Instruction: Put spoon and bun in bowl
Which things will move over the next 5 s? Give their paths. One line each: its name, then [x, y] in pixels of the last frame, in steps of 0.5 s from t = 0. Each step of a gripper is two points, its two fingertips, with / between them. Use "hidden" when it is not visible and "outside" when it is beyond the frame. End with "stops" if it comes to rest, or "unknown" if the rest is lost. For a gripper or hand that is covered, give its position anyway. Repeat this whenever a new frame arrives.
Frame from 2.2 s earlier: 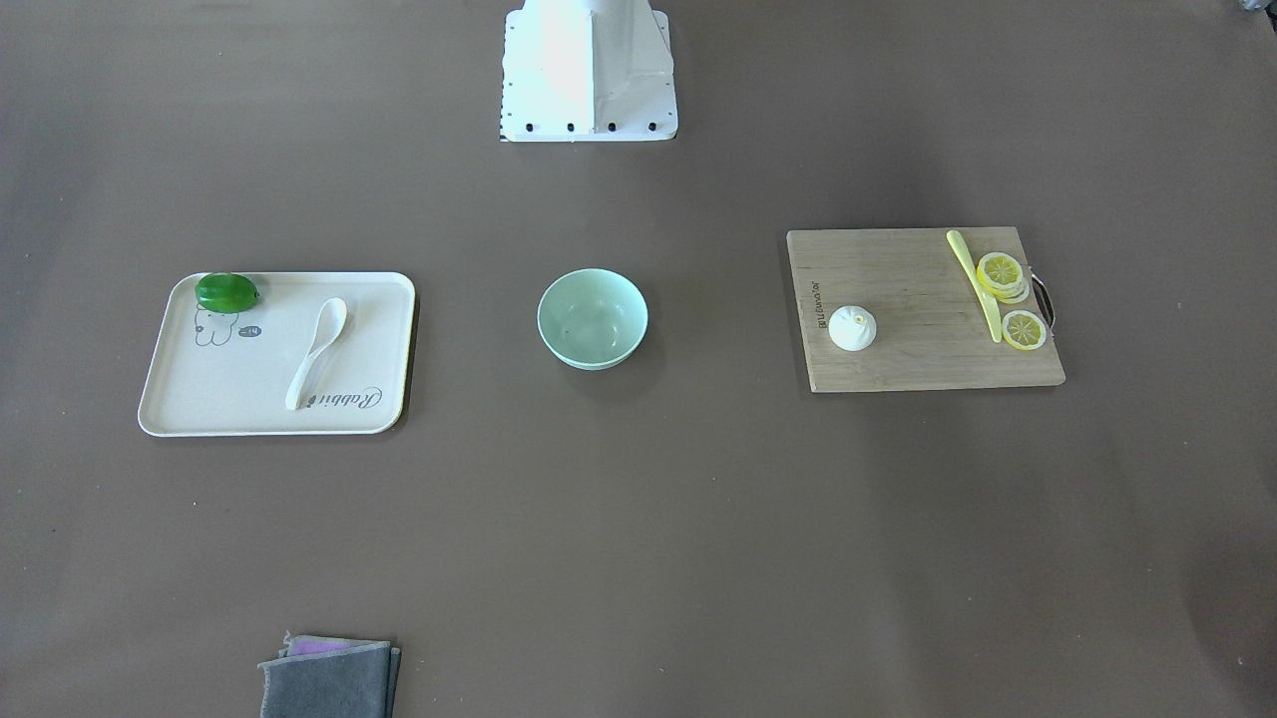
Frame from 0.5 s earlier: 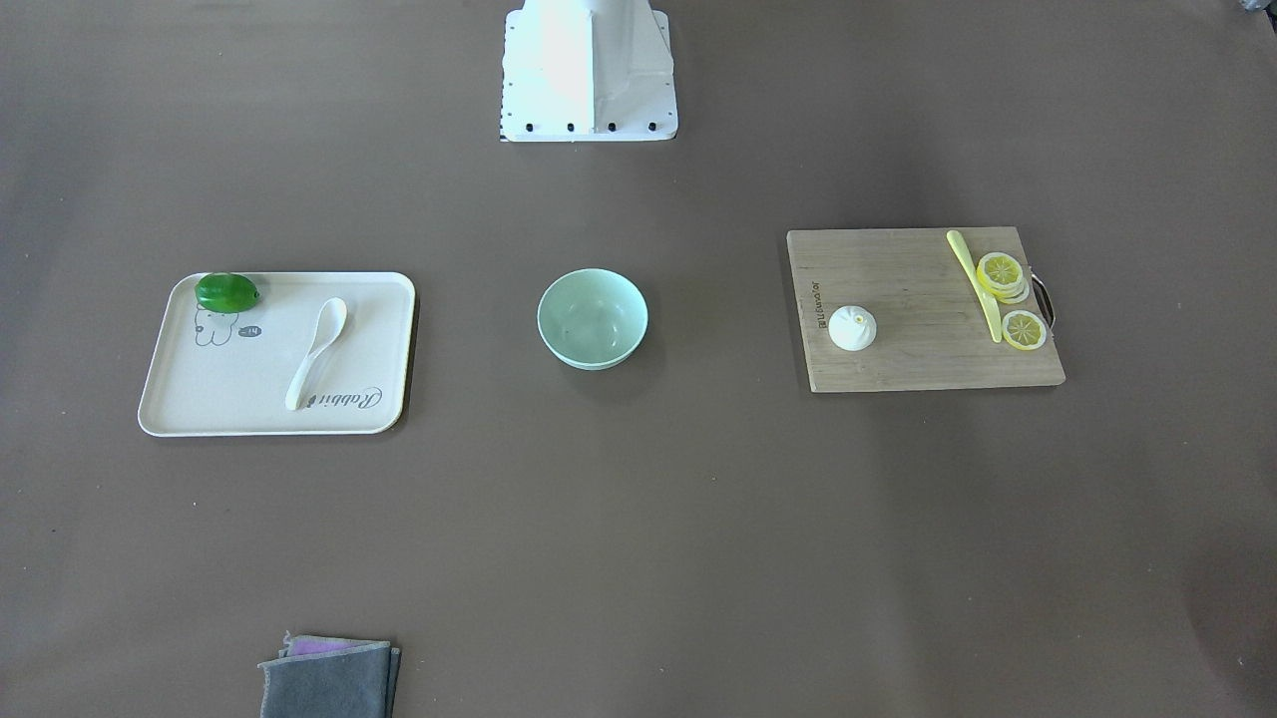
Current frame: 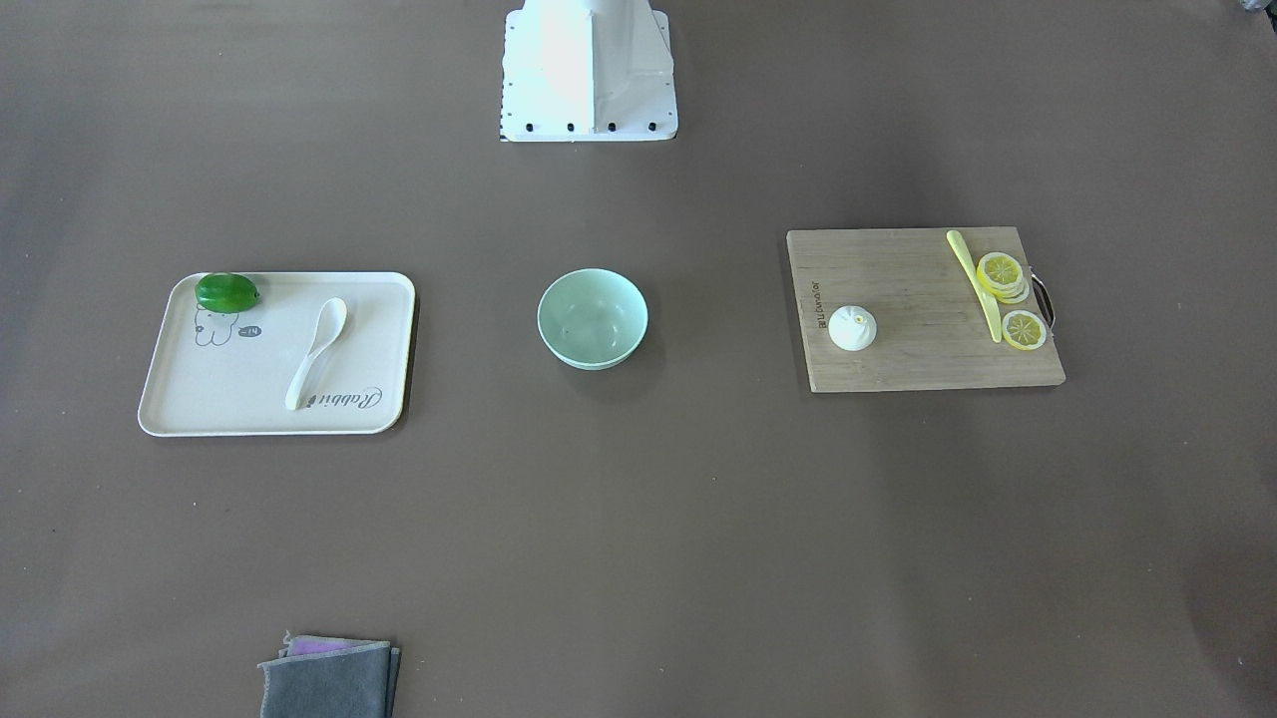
white ceramic spoon: [317, 349] [317, 349] [317, 349] [317, 349] [317, 349] [317, 349] [317, 349] [317, 349] [372, 346] [444, 343] [518, 341]
robot's left gripper: outside outside outside [1218, 289]/[1150, 279] [1069, 317]/[1001, 311] [1043, 325]/[975, 319] [1045, 326]/[977, 321] [1046, 327]/[977, 322] [1045, 327]/[977, 321] [1039, 327]/[971, 320] [1003, 333]/[935, 328]
robot's right gripper: outside outside outside [21, 333]/outside [227, 357]/[166, 346] [313, 359]/[258, 350] [329, 369]/[283, 361] [323, 370]/[304, 366] [368, 365]/[357, 363] [514, 352]/[503, 348] [578, 344]/[551, 333]

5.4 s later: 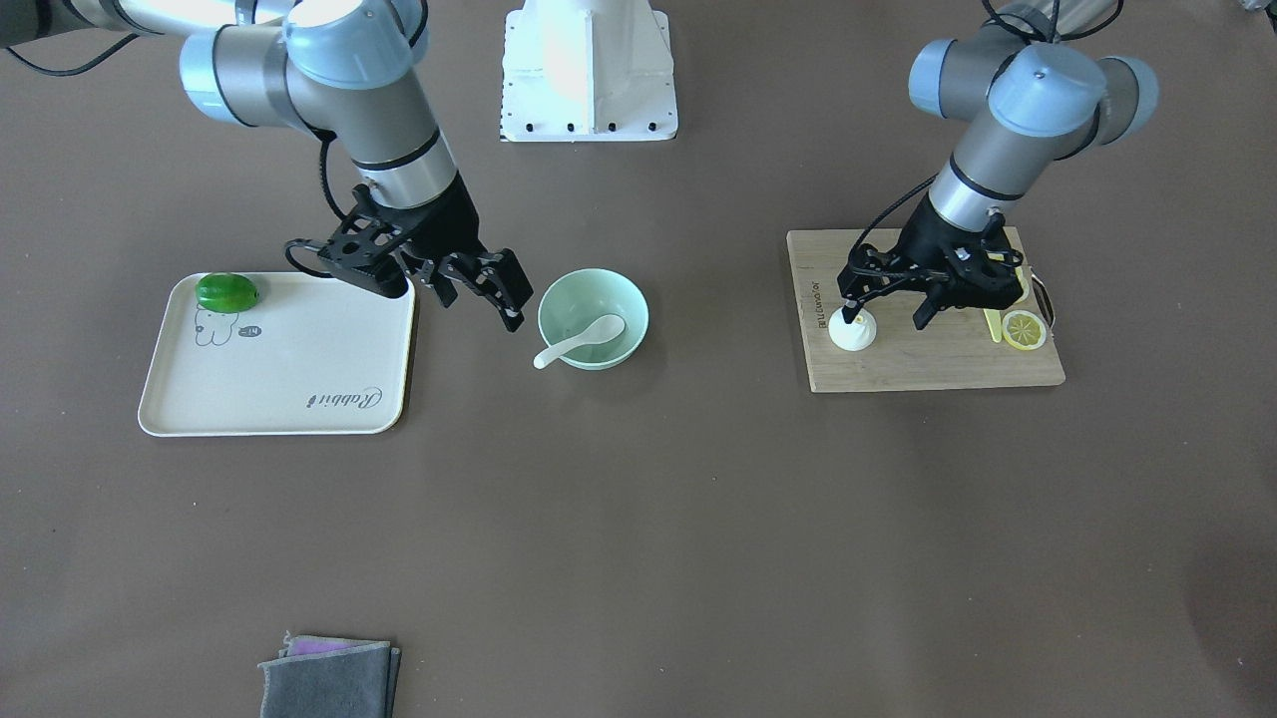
round white bun: [852, 327] [852, 327] [846, 325] [777, 314] [699, 308] [621, 302] stops
robot's left gripper: [917, 325]/[851, 318] [886, 316]/[830, 308] [860, 314]/[845, 312] [748, 301]/[739, 298] [633, 291]/[626, 289] [654, 293]/[604, 277] [831, 324]/[761, 301] [1125, 335]/[1050, 303] outside/[1248, 269] outside outside
robot's right gripper: [518, 327]/[458, 305] [443, 329]/[381, 307] [416, 327]/[355, 305] [296, 331]/[233, 310] [171, 337]/[100, 319] [153, 340]/[81, 323] [64, 349]/outside outside outside outside outside

